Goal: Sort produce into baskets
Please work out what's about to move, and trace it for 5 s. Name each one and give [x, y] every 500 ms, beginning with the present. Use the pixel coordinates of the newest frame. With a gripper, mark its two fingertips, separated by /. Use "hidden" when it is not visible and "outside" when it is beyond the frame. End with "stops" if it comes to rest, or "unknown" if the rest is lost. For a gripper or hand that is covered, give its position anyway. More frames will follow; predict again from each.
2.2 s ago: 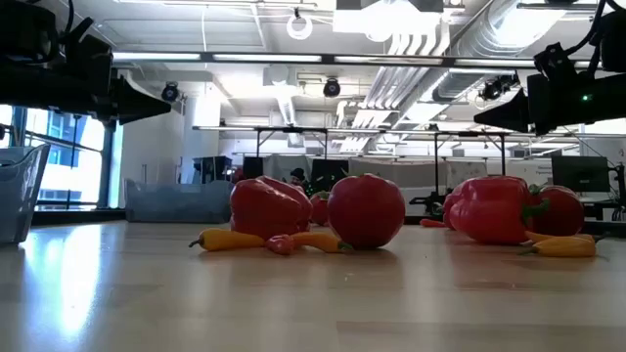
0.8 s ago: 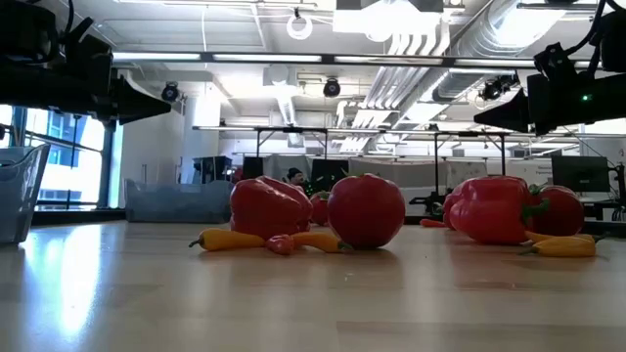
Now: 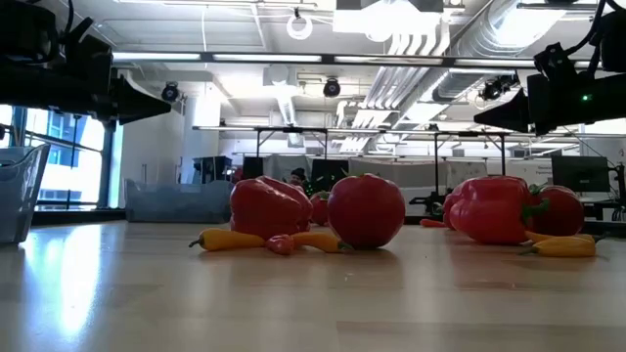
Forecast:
robot's left gripper: [170, 109]/[170, 109] [171, 78]/[171, 78] [189, 83]/[189, 83] [212, 119]/[212, 119] [228, 178]/[222, 174] [248, 204]/[240, 202] [241, 215]/[234, 214] [243, 210]/[238, 209] [245, 171]/[237, 167] [285, 120]/[277, 113] [315, 92]/[313, 69]

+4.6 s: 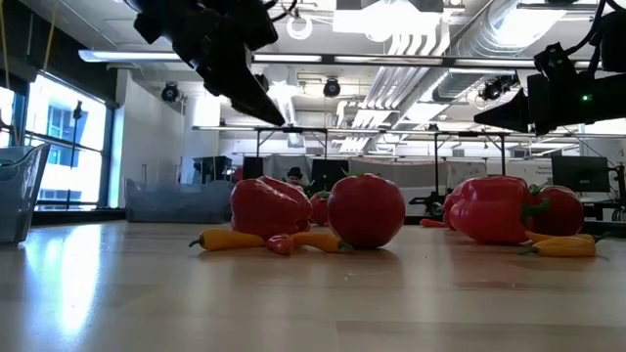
robot's left gripper: [283, 124]/[275, 115] [322, 88]/[318, 61] [344, 141]/[353, 120] [344, 181]/[358, 164] [345, 184]/[358, 165] [354, 179]/[361, 170] [355, 179]/[364, 166] [352, 192]/[363, 177] [358, 190]/[359, 189] [361, 169]/[361, 169] [353, 154]/[353, 153]

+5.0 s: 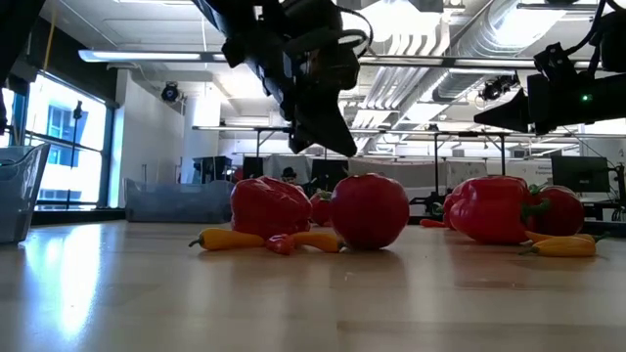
large red tomato: [370, 211] [370, 211] [370, 211] [375, 211] [385, 212] [387, 212] [384, 210] [373, 196] [355, 180] [332, 185] hidden
robot's left gripper: [353, 154]/[353, 153] [369, 125]/[370, 102] [372, 166]/[378, 146] [364, 196]/[367, 182] [375, 203]/[379, 191] [377, 208]/[379, 200] [370, 205]/[370, 198] [369, 184]/[373, 177] [352, 161]/[357, 155] [323, 171]/[326, 167] [290, 140]/[294, 138]

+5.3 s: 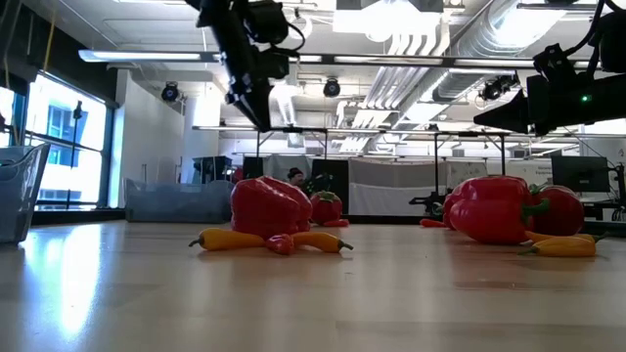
robot's left gripper: [265, 132]/[267, 131] [259, 153]/[260, 153] [251, 178]/[255, 185] [249, 187]/[251, 196] [248, 194]/[249, 200] [252, 194]/[252, 198] [261, 173]/[262, 175] [257, 179]/[258, 180] [255, 181]/[253, 186] [257, 191]/[255, 197] [255, 196]/[253, 203]

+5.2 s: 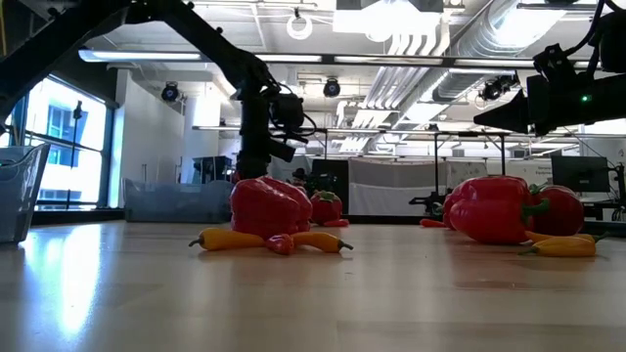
robot's left gripper: [253, 197]/[251, 204] [254, 204]/[253, 209] [254, 204]/[253, 207] [255, 190]/[255, 191] [258, 189]/[258, 190] [258, 189]/[258, 190] [254, 187]/[254, 192] [254, 198]/[258, 202] [258, 205]/[262, 208] [255, 195]/[257, 196] [265, 148]/[270, 149]

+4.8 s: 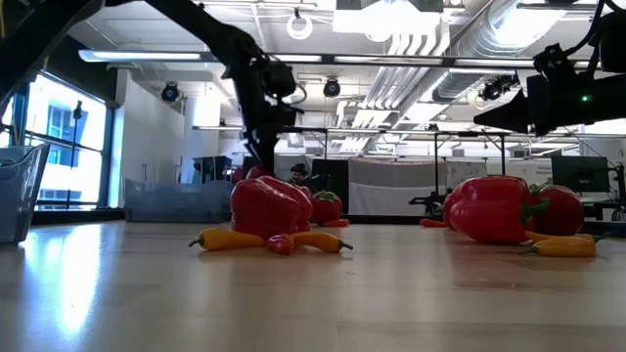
large red tomato: [261, 180] [240, 160] [210, 185] [208, 197] [210, 203] stops
robot's left gripper: [266, 171]/[269, 172] [234, 141]/[240, 141] [213, 177]/[223, 176] [210, 183]/[221, 182] [211, 182]/[227, 182] [230, 150]/[239, 150] [287, 131]/[289, 131] [296, 137]/[296, 137] [290, 140]/[290, 140] stops
robot's right gripper: [475, 122]/[475, 122] [475, 122]/[475, 122] [475, 122]/[475, 122] [475, 122]/[475, 122] [475, 122]/[475, 122] [475, 122]/[475, 122] [475, 122]/[475, 122] [475, 122]/[475, 122] [475, 101]/[475, 101] [475, 111]/[476, 112] [474, 158]/[493, 166]

